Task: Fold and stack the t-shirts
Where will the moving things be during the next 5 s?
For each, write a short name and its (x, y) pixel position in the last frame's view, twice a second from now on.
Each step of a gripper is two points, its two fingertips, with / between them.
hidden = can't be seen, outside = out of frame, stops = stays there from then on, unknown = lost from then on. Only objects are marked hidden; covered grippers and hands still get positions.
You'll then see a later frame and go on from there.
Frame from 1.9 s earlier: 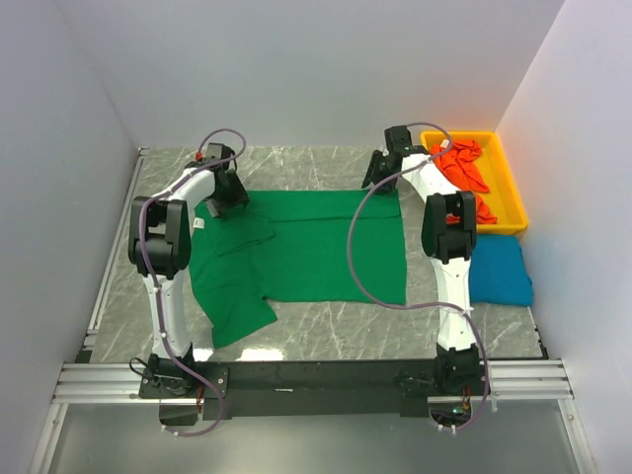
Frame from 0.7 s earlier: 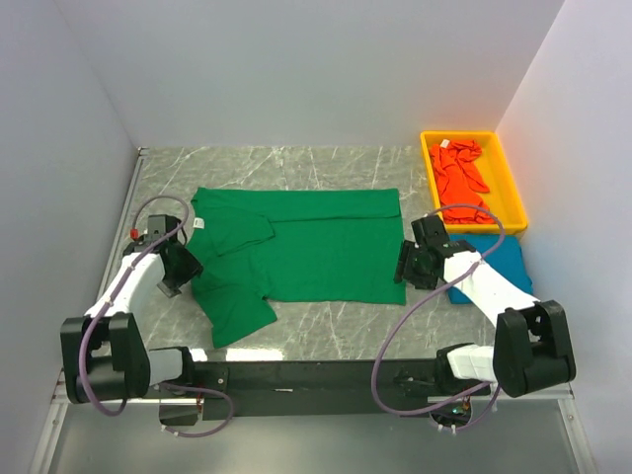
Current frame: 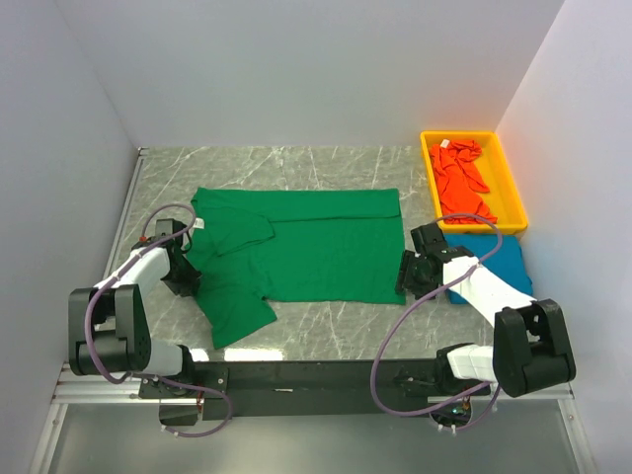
green t-shirt: (290, 254) (290, 254) (290, 254) (290, 254) (290, 247) (289, 237) (290, 232) stops
robot's left gripper: (193, 293)/(196, 291) (195, 292)/(195, 292) (195, 292)/(195, 292) (194, 290)/(194, 290) (191, 269)/(191, 269) (190, 253)/(190, 253) (192, 239)/(192, 239) (193, 239)/(196, 237) (175, 243)/(195, 223) (215, 287)/(229, 277) (226, 287)/(233, 282)
robot's right gripper: (397, 292)/(415, 297) (396, 295)/(415, 300) (396, 300)/(411, 304) (402, 301)/(402, 301) (403, 270)/(403, 270) (400, 246)/(400, 246) (400, 235)/(400, 235) (396, 235)/(398, 236) (391, 224)/(408, 229) (379, 250)/(401, 255) (377, 261)/(398, 265)

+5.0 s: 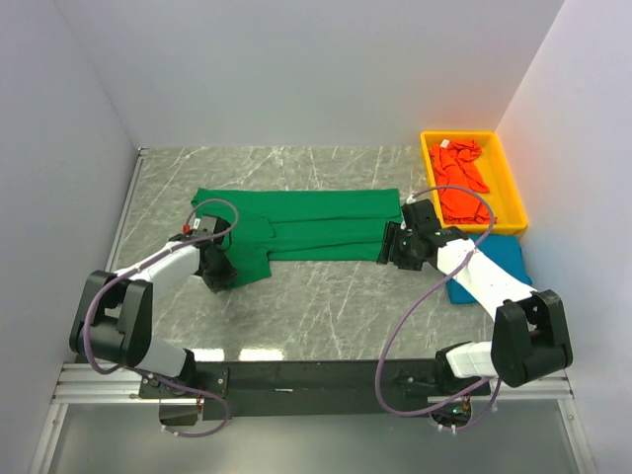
robot's left gripper: (226, 287)/(233, 282) (230, 256)/(230, 256) (233, 212)/(233, 212) (234, 194)/(234, 194) (235, 199)/(240, 197) (192, 213)/(212, 196) (178, 261)/(191, 244) (183, 261)/(195, 244) (186, 266)/(197, 251) stops
robot's right gripper: (377, 261)/(398, 265) (377, 262)/(397, 265) (379, 259)/(398, 262) (379, 262)/(399, 265) (381, 261)/(401, 265) (390, 252)/(408, 261) (391, 252)/(406, 264) (391, 249)/(403, 262) (391, 247)/(402, 260) (396, 252)/(402, 259) (396, 252)/(402, 259)

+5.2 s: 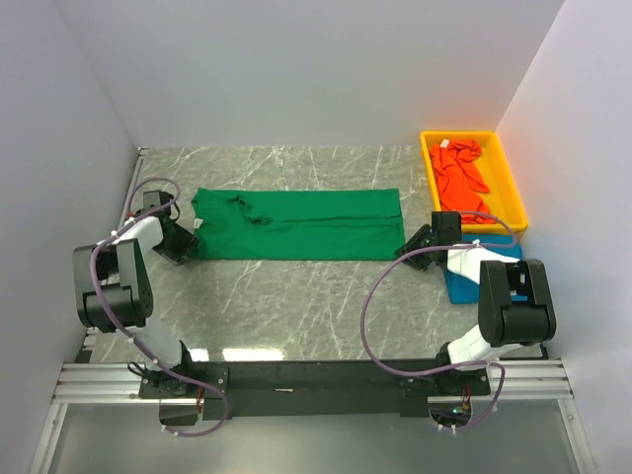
green t-shirt: (295, 225) (296, 228) (295, 239) (293, 248) (293, 248) (293, 248) (293, 248) (293, 248) (293, 248) (292, 247) (284, 253)
robot's left gripper: (188, 260)/(196, 249) (185, 258)/(185, 258) (181, 281)/(182, 280) (160, 290)/(172, 266) (215, 253)/(231, 232) (235, 243)/(250, 223) (249, 224)/(264, 205) (255, 214)/(272, 196) (202, 266)/(220, 246) (194, 278)/(211, 258) (187, 250)/(205, 233)
robot's right gripper: (396, 252)/(402, 259) (403, 258)/(404, 260) (406, 267)/(407, 268) (409, 267)/(427, 280) (393, 264)/(415, 273) (392, 265)/(415, 273) (393, 266)/(415, 274) (388, 266)/(410, 273) (363, 260)/(383, 261) (357, 272)/(377, 270) (336, 304)/(355, 296)

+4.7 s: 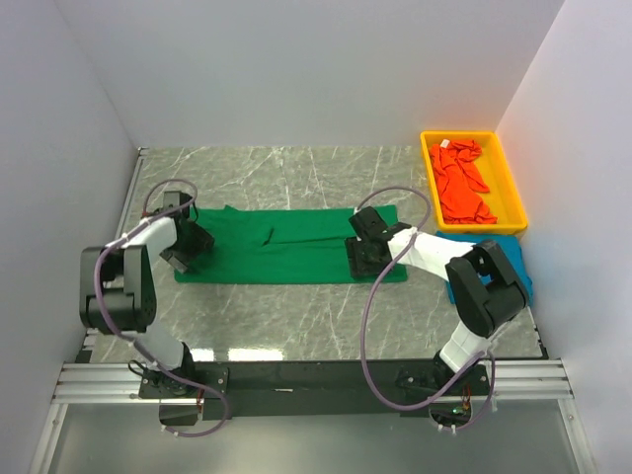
green t-shirt: (291, 246) (280, 258) (279, 260) (282, 263) (283, 266) (286, 258) (289, 247) stops
robot's left gripper: (192, 269)/(209, 250) (186, 228)/(205, 212) (182, 210)/(205, 194) (221, 223)/(244, 210) (231, 234)/(252, 223) (254, 207)/(276, 201) (263, 194)/(290, 188) (246, 188)/(275, 177) (225, 296)/(255, 285) (235, 328)/(262, 316) (242, 330)/(267, 320)
robot's right gripper: (353, 277)/(373, 274) (307, 333)/(325, 321) (307, 308)/(328, 291) (327, 304)/(347, 289) (325, 311)/(344, 296) (302, 328)/(321, 312) (296, 325)/(318, 310) (324, 295)/(346, 289) (343, 307)/(358, 306) (343, 313)/(354, 313) (347, 318)/(347, 318)

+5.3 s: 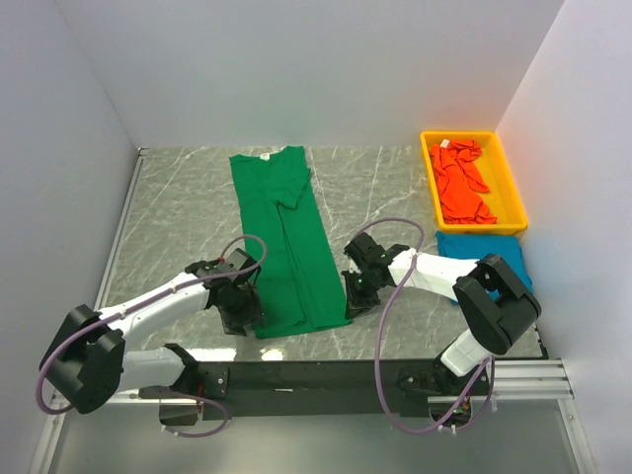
green t-shirt: (289, 244) (289, 244) (289, 246) (287, 245) (283, 229) stops
robot's left gripper: (247, 333)/(264, 326) (250, 339)/(266, 333) (262, 343)/(262, 343) (265, 317)/(265, 317) (246, 265)/(246, 265) (245, 249)/(245, 249) (245, 241)/(245, 241) (238, 246)/(247, 241) (258, 239)/(269, 234) (277, 276)/(282, 274) (281, 277)/(284, 276)
robot's right gripper: (347, 317)/(347, 317) (347, 318)/(347, 318) (349, 319)/(349, 319) (346, 293)/(346, 293) (330, 244)/(330, 244) (326, 232)/(326, 232) (323, 222)/(323, 222) (323, 228)/(326, 227) (311, 223)/(315, 222) (296, 247)/(297, 247) (285, 215)/(288, 214)

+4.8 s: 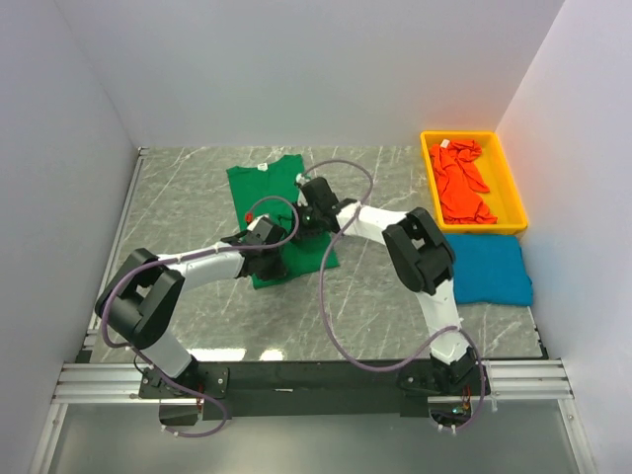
robot's left gripper: (281, 276)/(284, 274) (272, 291)/(280, 288) (251, 258)/(257, 255) (244, 244)/(249, 241) (241, 249)/(251, 241) (250, 292)/(256, 287) (223, 301)/(243, 287) (235, 306)/(252, 297) (238, 304)/(253, 297) (253, 296)/(253, 296) (253, 296)/(253, 296)
robot's right gripper: (290, 237)/(291, 237) (289, 195)/(296, 195) (297, 236)/(303, 236) (309, 229)/(314, 231) (313, 244)/(317, 247) (317, 274)/(321, 278) (329, 272)/(338, 273) (324, 276)/(345, 274) (326, 284)/(347, 281) (327, 285)/(347, 281) (325, 281)/(342, 277)

